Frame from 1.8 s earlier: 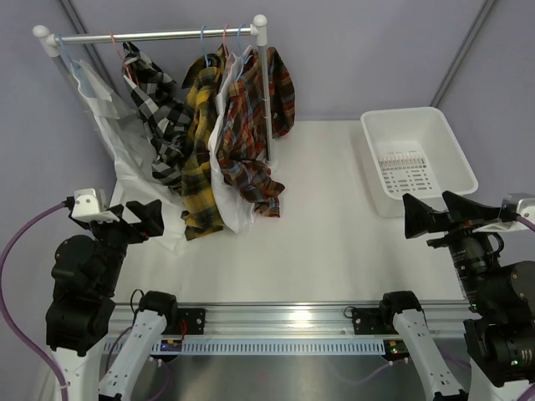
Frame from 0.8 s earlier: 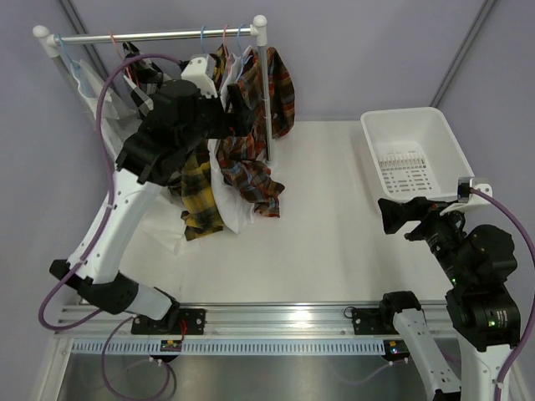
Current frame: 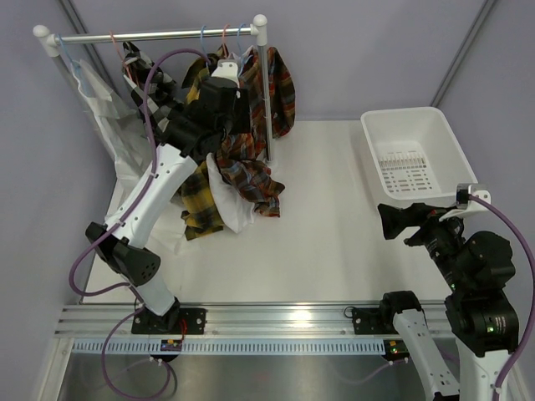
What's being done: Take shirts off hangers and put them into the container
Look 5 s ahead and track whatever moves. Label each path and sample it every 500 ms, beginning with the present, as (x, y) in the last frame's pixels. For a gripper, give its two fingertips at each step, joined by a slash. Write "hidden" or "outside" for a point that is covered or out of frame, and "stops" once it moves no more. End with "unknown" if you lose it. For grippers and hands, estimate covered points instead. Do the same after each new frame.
red plaid shirt: (255, 134) (254, 133) (249, 135) (227, 157) (206, 170) (203, 164) (237, 189) (272, 220) (274, 236) stops
blue wire hanger: (243, 77) (241, 71) (234, 72) (205, 101) (177, 102) (180, 86) (258, 123) (329, 163) (336, 183) stops
yellow plaid shirt: (202, 148) (202, 148) (202, 148) (197, 150) hidden hidden (189, 153) stops
robot's left gripper: (226, 118)/(245, 118) (236, 110)/(236, 110) (222, 109)/(222, 109) (197, 150)/(197, 150) (165, 158)/(165, 158) (160, 140)/(160, 140) (222, 169)/(222, 169) (288, 193)/(288, 193) (298, 207)/(299, 207) stops
robot's right gripper: (381, 204)/(413, 203) (382, 207)/(414, 206) (384, 209)/(416, 208) (387, 207)/(419, 208) (383, 205)/(415, 206) (380, 208)/(412, 207) (375, 207)/(406, 206) (367, 187)/(398, 182) (343, 167)/(368, 158) (320, 158)/(338, 153) (326, 156)/(329, 156)

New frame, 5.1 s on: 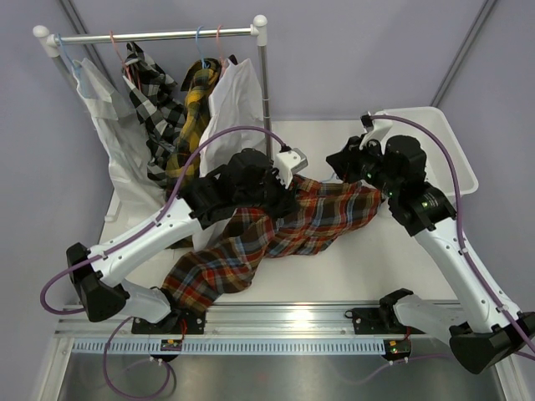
red plaid shirt: (272, 237) (277, 232) (276, 237) (275, 238) (274, 239) (272, 240) (272, 234) (278, 230) stops
robot's left gripper: (297, 206)/(300, 208) (270, 185)/(289, 206) (303, 174)/(323, 189) (320, 181)/(329, 187) (328, 189)/(328, 189) (325, 189)/(325, 190) (312, 180)/(312, 180) (267, 206)/(267, 206) (266, 212)/(266, 212) (281, 197)/(281, 197) (271, 217)/(271, 217)
robot's right gripper: (329, 158)/(331, 157) (352, 155)/(354, 154) (351, 157)/(354, 157) (351, 159)/(353, 159) (351, 160)/(353, 160) (349, 164)/(351, 164) (353, 169)/(356, 168) (359, 165)/(361, 165) (357, 163)/(359, 163) (354, 163)/(356, 163) (360, 158)/(362, 159)

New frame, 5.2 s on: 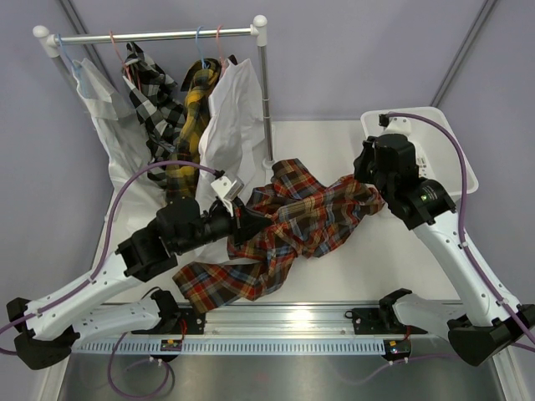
blue wire hanger: (335, 187) (333, 178) (329, 169) (328, 164) (334, 174) (328, 181) (318, 186) (308, 190) (300, 192) (289, 189) (253, 164)
robot's left gripper: (271, 221)/(271, 221) (279, 221)/(279, 221) (280, 194)/(281, 195) (284, 202)/(287, 204) (280, 213)/(293, 223) (260, 193)/(282, 212) (291, 204)/(311, 214) (289, 220)/(296, 223) (276, 221)/(276, 221) (252, 226)/(252, 226) (227, 219)/(227, 219)
robot's right gripper: (358, 161)/(360, 161) (357, 155)/(359, 155) (356, 138)/(358, 138) (353, 130)/(355, 130) (358, 130)/(360, 131) (334, 158)/(335, 158) (318, 150)/(320, 150) (321, 140)/(322, 140) (311, 150)/(319, 148) (309, 172)/(339, 163) (319, 184)/(348, 172)

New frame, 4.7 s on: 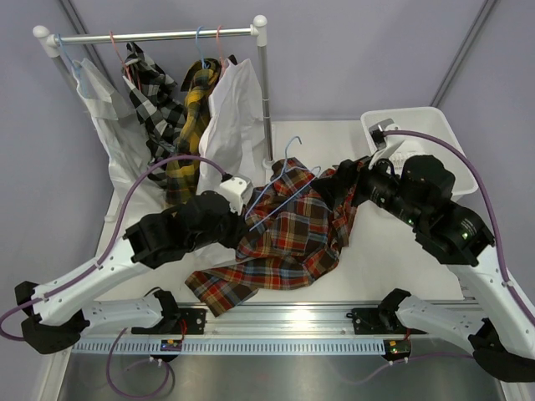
red plaid shirt: (284, 236) (284, 236) (284, 236) (284, 236) (285, 235) (285, 234) (291, 228) (325, 190) (385, 122) (432, 105) (415, 138)
blue wire hanger: (283, 186) (226, 144) (234, 89) (243, 74) (247, 80) (251, 88) (254, 94) stops
robot's left gripper: (248, 229)/(248, 229) (208, 202)/(208, 202) (222, 140)/(222, 140) (234, 122)/(234, 122) (228, 135)/(251, 135) (189, 121)/(225, 121) (172, 162)/(207, 162) (155, 154)/(191, 151) stops
robot's right gripper: (313, 181)/(340, 168) (318, 188)/(347, 177) (320, 198)/(349, 187) (322, 204)/(351, 194) (319, 211)/(347, 202) (292, 227)/(318, 217) (293, 232)/(315, 230) (318, 222)/(319, 222) (431, 70)/(432, 71) (520, 7)/(520, 8) (484, 54)/(484, 54)

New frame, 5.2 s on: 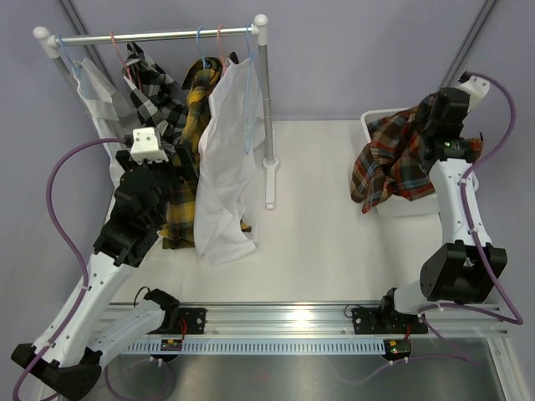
red plaid shirt: (405, 155) (400, 169) (400, 169) (400, 169) (400, 169) (400, 169) (400, 165) (398, 165) (397, 165) (399, 165) (401, 165)
robot's left gripper: (152, 155)/(188, 151) (151, 155)/(187, 150) (150, 155)/(186, 150) (148, 155)/(184, 150) (146, 155)/(183, 150) (145, 155)/(181, 150) (144, 155)/(180, 149) (141, 155)/(178, 149) (140, 155)/(177, 149) (136, 156)/(173, 148) (133, 156)/(170, 148)
robot's right gripper: (441, 115)/(441, 115) (416, 167)/(417, 168) (413, 161)/(424, 171) (391, 140)/(417, 155) (367, 195)/(388, 207) (372, 201)/(376, 203) (405, 167)/(405, 167) (414, 170)/(414, 170) (409, 162)/(420, 171) (372, 149)/(395, 160) (346, 184)/(367, 194)

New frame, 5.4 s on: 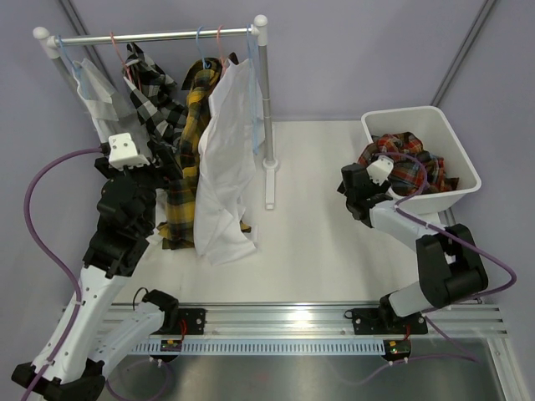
blue wire hanger: (203, 77) (203, 77) (203, 77) (203, 77) (203, 77) (203, 77) (203, 77) (203, 77) (190, 74) (177, 71) (163, 69)
robot's left gripper: (132, 156)/(169, 148) (131, 156)/(168, 148) (130, 156)/(166, 148) (129, 157)/(165, 148) (129, 157)/(165, 148) (128, 157)/(165, 148) (134, 152)/(171, 145) (143, 105)/(182, 100) (190, 110)/(212, 110) (201, 112)/(201, 112) (169, 107)/(169, 107)
robot's right gripper: (351, 184)/(371, 195) (354, 178)/(369, 186) (365, 177)/(365, 177) (372, 138)/(372, 138) (432, 142)/(432, 142) (406, 174)/(406, 174) (407, 141)/(429, 157) (397, 147)/(423, 163) (385, 159)/(410, 171) (383, 160)/(408, 172) (380, 162)/(405, 172)

